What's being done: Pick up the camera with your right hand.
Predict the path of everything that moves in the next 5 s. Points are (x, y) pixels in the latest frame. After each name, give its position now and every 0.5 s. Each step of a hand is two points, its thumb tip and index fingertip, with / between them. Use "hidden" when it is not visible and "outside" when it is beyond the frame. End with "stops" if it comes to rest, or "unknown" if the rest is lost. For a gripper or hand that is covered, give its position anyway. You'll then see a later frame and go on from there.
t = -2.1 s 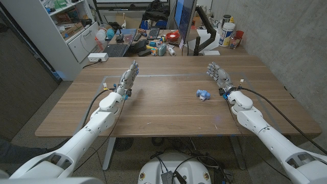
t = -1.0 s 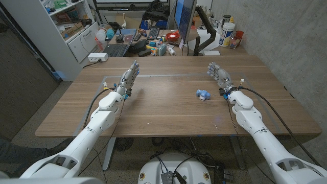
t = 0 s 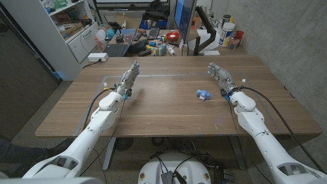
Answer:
right hand: (210, 68)/(212, 63) (210, 68)/(211, 63) (209, 68)/(211, 63) (209, 69)/(209, 64) (208, 70)/(209, 65) (208, 70)/(209, 65) (207, 70)/(208, 66) (206, 70)/(207, 66) (204, 70)/(206, 66) (203, 71)/(204, 66) (201, 73)/(203, 67)

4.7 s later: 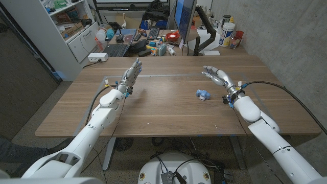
right hand: (202, 72)/(204, 66) (201, 73)/(203, 67) (200, 75)/(202, 68) (199, 78)/(201, 69) (197, 81)/(199, 71) (197, 84)/(199, 73) (196, 87)/(198, 76) (197, 89)/(198, 77) (197, 91)/(198, 80) (198, 94)/(199, 81) (199, 95)/(200, 83)

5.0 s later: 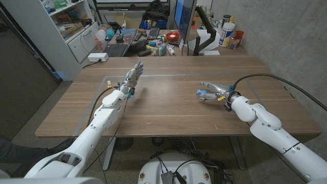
small blue toy camera: (203, 95) (203, 95) (203, 95) (203, 95) (203, 95) (204, 94) (204, 93) (205, 93) (204, 93) (203, 91) (203, 87)
robot's right hand: (197, 90) (198, 92) (198, 93) (198, 93) (198, 93) (198, 94) (199, 96) (199, 96) (199, 94) (199, 92) (199, 89)

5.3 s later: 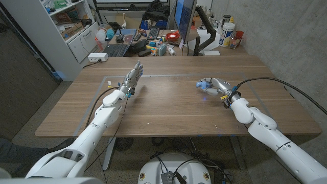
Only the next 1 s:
small blue toy camera: (203, 84) (203, 80) (202, 76)
right hand: (201, 88)/(200, 80) (201, 84)/(199, 76) (200, 80)/(197, 72)

